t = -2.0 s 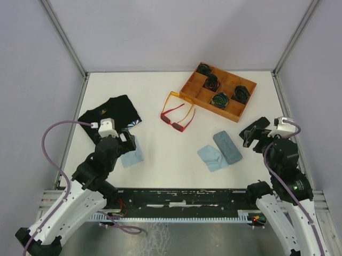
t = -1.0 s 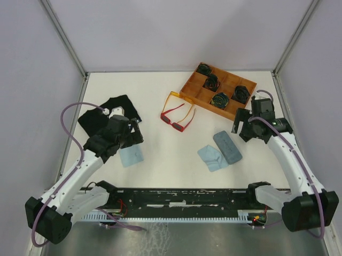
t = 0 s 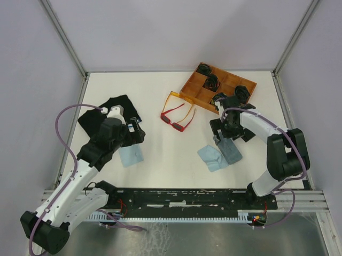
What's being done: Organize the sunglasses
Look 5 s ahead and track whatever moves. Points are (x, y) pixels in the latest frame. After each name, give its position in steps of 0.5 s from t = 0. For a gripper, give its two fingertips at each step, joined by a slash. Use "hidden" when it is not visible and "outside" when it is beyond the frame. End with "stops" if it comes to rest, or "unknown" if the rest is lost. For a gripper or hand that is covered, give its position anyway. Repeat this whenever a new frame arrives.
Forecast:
grey-blue glasses case with green lining: (228, 147) (228, 147) (229, 144) (211, 143) (186, 163) (181, 166) stops
robot's right gripper: (217, 143)/(233, 140) (218, 144)/(232, 140) (220, 141)/(232, 137) (202, 138)/(214, 133) (174, 163)/(185, 155) (171, 164)/(184, 154) (175, 166)/(184, 157) (175, 168)/(185, 158) stops

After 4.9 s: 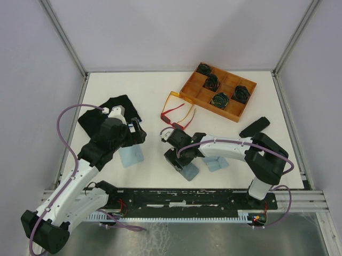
grey-blue glasses case with green lining: (182, 165) (182, 165) (181, 151) (181, 134) (177, 129) (174, 129) stops
robot's left gripper: (128, 136)/(145, 133) (128, 136)/(145, 133) (123, 131)/(139, 129) (144, 132)/(156, 133) (155, 131)/(164, 136) (160, 133)/(168, 138) stops
robot's right gripper: (177, 169)/(187, 159) (178, 169)/(187, 160) (176, 156)/(186, 148) (178, 134)/(187, 131) (170, 130)/(177, 127) (168, 131)/(174, 129) stops

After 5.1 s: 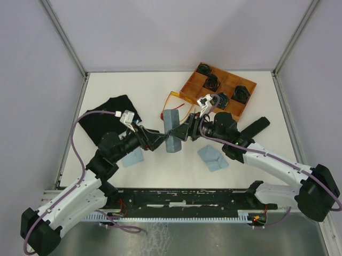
grey-blue glasses case with green lining: (172, 131) (172, 131) (173, 130) (175, 129) (175, 128) (176, 132) (184, 137) (180, 152) (174, 155) stops
robot's left gripper: (160, 132)/(168, 135) (161, 131)/(168, 134) (162, 131)/(168, 134) (162, 130)/(169, 133) (158, 131)/(165, 132) (155, 133)/(165, 134) (148, 129)/(160, 132) (136, 134)/(150, 136) stops
robot's right gripper: (168, 133)/(175, 130) (168, 132)/(174, 130) (169, 132)/(176, 130) (171, 132)/(177, 129) (172, 132)/(178, 129) (173, 134)/(180, 131) (181, 139)/(191, 134) (175, 151)/(184, 147) (170, 153)/(178, 152) (170, 153)/(179, 151) (173, 154)/(183, 151)

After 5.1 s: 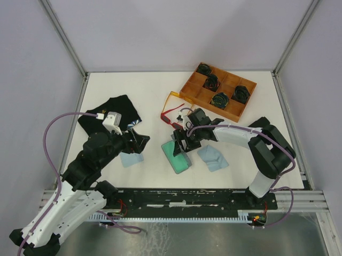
grey-blue glasses case with green lining: (177, 155) (177, 155) (178, 155) (180, 153) (182, 152) (191, 144) (201, 139) (205, 135) (200, 133) (195, 129) (194, 129)
red sunglasses: (177, 117) (177, 117) (177, 117) (177, 117) (177, 117) (177, 117) (177, 117) (177, 117) (176, 117) (172, 115) (170, 114)
robot's right gripper: (174, 155)/(185, 151) (179, 152)/(189, 147) (183, 155)/(189, 150) (184, 153)/(187, 150) (188, 149)/(189, 147) (196, 139)/(197, 137) (209, 134)/(210, 131) (211, 130)/(212, 127) (204, 125)/(204, 123) (199, 122)/(199, 120) (199, 127)/(199, 115)

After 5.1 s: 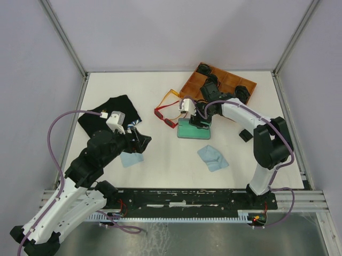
crumpled light blue cloth: (213, 158) (213, 158) (213, 158) (213, 158) (213, 158) (213, 158) (210, 160) (200, 164) (191, 169) (182, 173) (182, 173)
robot's left gripper: (136, 135)/(151, 137) (136, 135)/(151, 137) (137, 135)/(152, 136) (136, 136)/(151, 136) (136, 141)/(151, 140) (135, 142)/(150, 141) (135, 142)/(150, 141) (135, 142)/(150, 141) (135, 143)/(149, 141) (131, 142)/(145, 139) (142, 145)/(154, 144)
robot's right gripper: (198, 128)/(199, 115) (197, 112)/(205, 98) (218, 128)/(234, 125) (215, 151)/(227, 151) (205, 159)/(215, 157) (202, 160)/(210, 158) (206, 162)/(210, 160) (208, 161)/(208, 161) (191, 163)/(191, 163) (180, 180)/(181, 175) (186, 168)/(193, 162)

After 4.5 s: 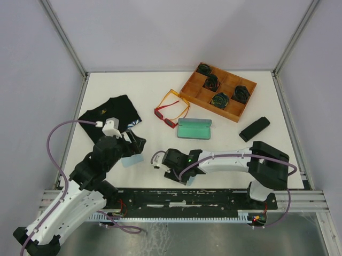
robot's left gripper: (131, 142)/(145, 140) (144, 146)/(156, 145) (161, 161)/(171, 163) (163, 161)/(172, 162) (161, 163)/(170, 164) (164, 166)/(172, 167) (172, 168)/(177, 168) stops
robot's right gripper: (180, 181)/(182, 174) (188, 167)/(195, 162) (198, 169)/(203, 169) (195, 170)/(199, 170) (197, 167)/(197, 167) (196, 161)/(197, 161) (198, 161)/(199, 162) stops

